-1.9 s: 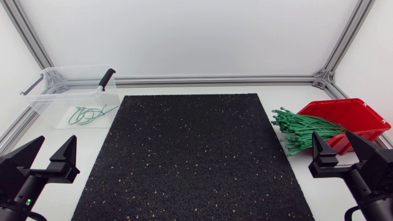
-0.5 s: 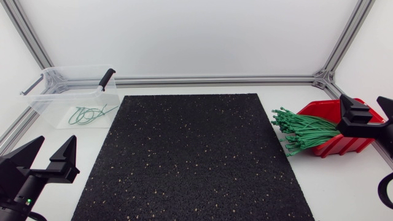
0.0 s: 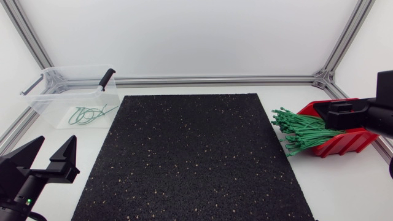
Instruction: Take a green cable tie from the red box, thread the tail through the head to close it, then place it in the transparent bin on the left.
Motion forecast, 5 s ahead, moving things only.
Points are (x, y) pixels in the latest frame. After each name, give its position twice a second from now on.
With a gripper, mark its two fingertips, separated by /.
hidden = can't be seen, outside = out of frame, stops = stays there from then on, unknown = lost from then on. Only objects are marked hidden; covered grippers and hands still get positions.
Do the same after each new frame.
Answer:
robot's right gripper: (310, 105)/(343, 103) (303, 134)/(323, 118) (308, 159)/(311, 133) (310, 163)/(306, 143) (306, 166)/(300, 148) (301, 169)/(294, 152) (298, 162)/(292, 149) (297, 158)/(294, 149) (297, 157)/(294, 151) (295, 156)/(295, 154) (296, 153)/(295, 153)

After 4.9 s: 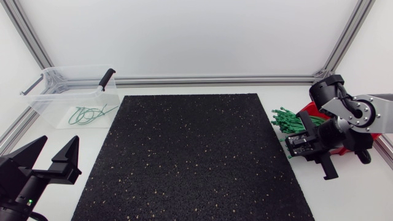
green cable tie: hidden hidden (315, 120) (318, 102) (296, 124) (250, 160) (208, 157) (196, 149) (200, 148) (199, 149) (198, 151)
robot's left gripper: (48, 137)/(82, 137) (48, 137)/(82, 137) (48, 137)/(82, 137) (49, 137)/(83, 138) (50, 137)/(83, 138) (49, 137)/(83, 138) (53, 137)/(86, 138) (57, 137)/(89, 139) (58, 136)/(90, 139) (48, 120)/(80, 119) (68, 101)/(85, 90)
robot's right gripper: (297, 154)/(296, 153) (288, 144)/(288, 143) (282, 117)/(282, 117) (307, 71)/(307, 71) (277, 69)/(277, 69) (215, 121)/(215, 121) (176, 96)/(176, 96) (179, 84)/(179, 84) (182, 76)/(182, 76) (183, 86)/(183, 86) (184, 86)/(184, 86)

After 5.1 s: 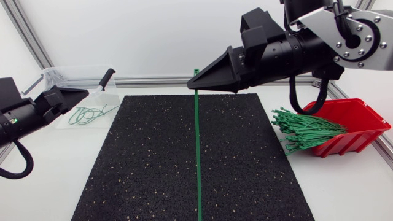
green cable tie: (198, 151) (196, 155) (195, 159) (195, 159) (196, 161) (196, 162) (196, 162) (196, 160) (198, 162) (196, 160) (190, 158)
robot's left gripper: (76, 103)/(92, 92) (131, 108)/(140, 104) (164, 111)/(170, 115) (187, 126)/(193, 131) (195, 119)/(198, 119) (197, 118)/(198, 118) (198, 120)/(200, 120) (200, 121)/(201, 121) (200, 121)/(200, 121) (199, 120)/(199, 120) (187, 111)/(187, 111)
robot's right gripper: (184, 86)/(184, 86) (183, 91)/(183, 91) (181, 96)/(181, 96) (181, 98)/(181, 98) (181, 101)/(181, 101) (181, 103)/(181, 103) (181, 102)/(181, 102) (182, 99)/(182, 99) (185, 99)/(185, 99) (190, 101)/(192, 104) (205, 112)/(210, 108)

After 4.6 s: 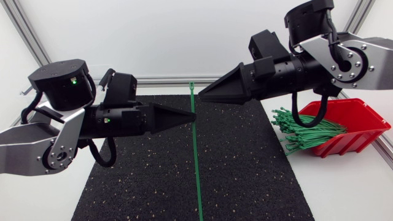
green cable tie: (196, 160) (189, 158) (182, 157) (184, 157) (186, 159) (190, 163) (189, 163) (187, 163) (187, 164) stops
robot's left gripper: (197, 118)/(197, 118) (189, 109)/(189, 109) (184, 113)/(184, 113) (184, 114)/(184, 114) (192, 120)/(192, 120) (193, 125)/(193, 125) (193, 127)/(193, 127) (192, 126)/(192, 126) (190, 118)/(191, 119) (188, 110)/(188, 111) (190, 111)/(190, 111)
robot's right gripper: (196, 96)/(199, 99) (203, 122)/(208, 116) (213, 156)/(222, 129) (213, 173)/(217, 137) (195, 164)/(201, 139) (187, 157)/(192, 142) (184, 145)/(186, 141) (183, 143)/(183, 143) (181, 147)/(181, 147) stops

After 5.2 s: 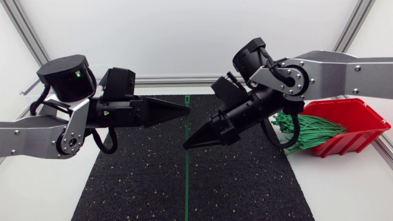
robot's left gripper: (191, 112)/(191, 112) (191, 114)/(191, 114) (190, 112)/(190, 112) (189, 108)/(189, 108) (190, 106)/(190, 106) (190, 106)/(190, 106) (190, 108)/(190, 108) (193, 110)/(193, 110) (192, 110)/(192, 110) (192, 110)/(192, 110) (181, 106)/(181, 106)
robot's right gripper: (181, 148)/(181, 148) (181, 148)/(181, 148) (181, 148)/(181, 148) (182, 149)/(182, 149) (182, 148)/(182, 148) (183, 148)/(183, 148) (183, 147)/(183, 147) (183, 147)/(183, 147) (184, 146)/(184, 146) (184, 146)/(184, 146) (201, 164)/(208, 146)

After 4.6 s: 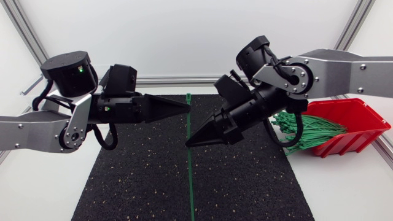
green cable tie: (190, 165) (185, 163) (180, 161) (175, 160) (172, 159) (169, 159) (167, 156) stops
robot's left gripper: (191, 109)/(191, 109) (180, 107)/(180, 107) (177, 104)/(177, 104) (178, 105)/(178, 105) (179, 114)/(179, 114) (173, 107)/(173, 107) (169, 102)/(169, 102) stops
robot's right gripper: (184, 146)/(184, 145) (205, 165)/(213, 145) (198, 164)/(207, 133) (204, 170)/(199, 136) (193, 166)/(178, 146) (185, 176)/(166, 162) (168, 194)/(149, 184) (174, 188)/(158, 178) (170, 188)/(159, 180) (163, 196)/(156, 191) (164, 197)/(161, 194)

